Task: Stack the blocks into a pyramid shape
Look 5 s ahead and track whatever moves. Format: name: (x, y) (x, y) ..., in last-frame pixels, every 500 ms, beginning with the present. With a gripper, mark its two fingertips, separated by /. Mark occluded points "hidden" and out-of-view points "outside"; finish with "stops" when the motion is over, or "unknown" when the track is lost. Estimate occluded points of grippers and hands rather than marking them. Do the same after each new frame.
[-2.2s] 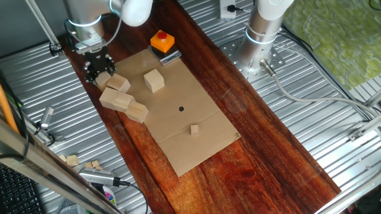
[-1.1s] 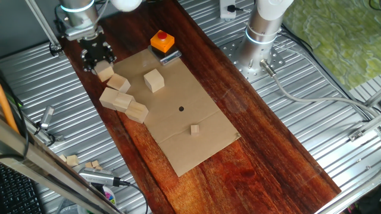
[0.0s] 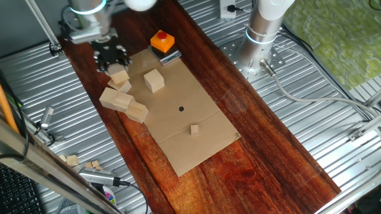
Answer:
wooden cube block: (118, 74) (126, 75) (130, 78) (134, 80) (139, 82) (139, 82) (139, 82) (138, 82) (145, 82) (156, 83) (164, 81)
gripper: (127, 71)/(112, 75) (133, 73)/(119, 77) (143, 77)/(128, 80) (145, 79)/(131, 82) (146, 79)/(131, 82) (145, 79)/(131, 82) (145, 79)/(130, 83) (145, 79)/(131, 83) (153, 79)/(138, 83) (162, 80)/(148, 84) (171, 79)/(157, 83)

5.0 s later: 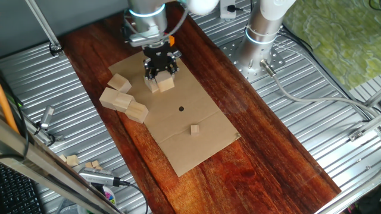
wooden cube block: (164, 81) (166, 84) (167, 85) (167, 86) (166, 87) (165, 89) stops
gripper: (171, 79)/(157, 83) (171, 81)/(158, 85) (172, 83)/(159, 87) (171, 83)/(158, 88) (170, 85)/(157, 90) (170, 87)/(157, 91) stops

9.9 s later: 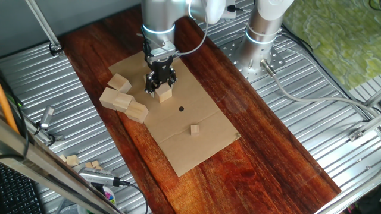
gripper: (170, 89)/(154, 96) (170, 89)/(154, 96) (168, 88)/(152, 95) (169, 85)/(153, 92) (170, 85)/(153, 92) (169, 83)/(152, 90) (165, 76)/(147, 84) (155, 76)/(140, 79) (135, 76)/(130, 75) (125, 77)/(124, 77) (122, 78)/(122, 78)

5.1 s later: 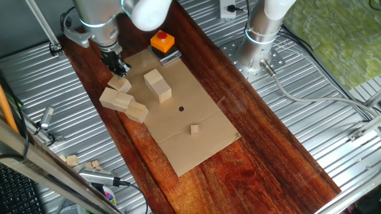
gripper: (122, 78)/(122, 78) (122, 78)/(122, 78) (121, 78)/(121, 78) (121, 78)/(121, 78) (121, 78)/(121, 78) (121, 77)/(121, 77) (115, 78)/(112, 77) (114, 81)/(105, 77) (119, 83)/(100, 75) (123, 84)/(103, 75) (127, 86)/(107, 77)

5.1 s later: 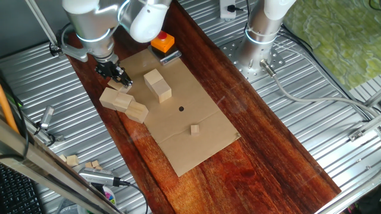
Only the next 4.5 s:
wooden cube block: (119, 84) (119, 84) (119, 84) (118, 84) (119, 83) (123, 82) (128, 80) (136, 81) stops
gripper: (127, 87)/(107, 78) (129, 87)/(109, 78) (128, 88)/(109, 79) (125, 87)/(113, 82) (125, 87)/(113, 81) (129, 83)/(116, 79) (136, 78)/(122, 75) (143, 79)/(128, 78) (145, 83)/(130, 82) (145, 82)/(130, 81)

